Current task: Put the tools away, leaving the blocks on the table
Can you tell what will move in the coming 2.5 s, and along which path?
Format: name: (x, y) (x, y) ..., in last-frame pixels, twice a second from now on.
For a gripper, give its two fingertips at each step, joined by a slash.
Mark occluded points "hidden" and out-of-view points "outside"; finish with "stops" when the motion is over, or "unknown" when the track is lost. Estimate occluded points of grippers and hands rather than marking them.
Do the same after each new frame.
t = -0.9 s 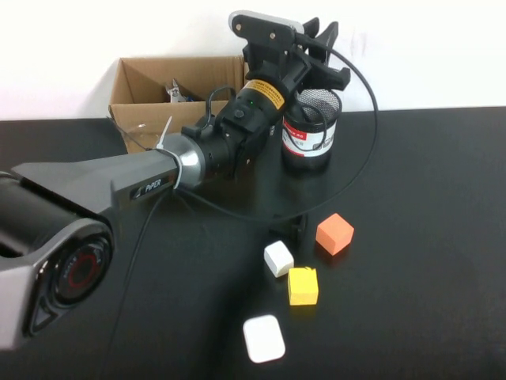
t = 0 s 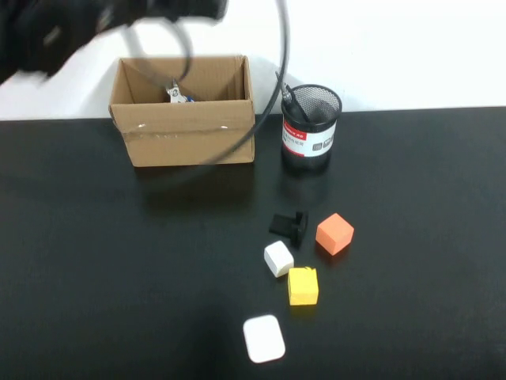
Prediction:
robot's left gripper: outside (82, 162)/(83, 162) outside outside outside outside

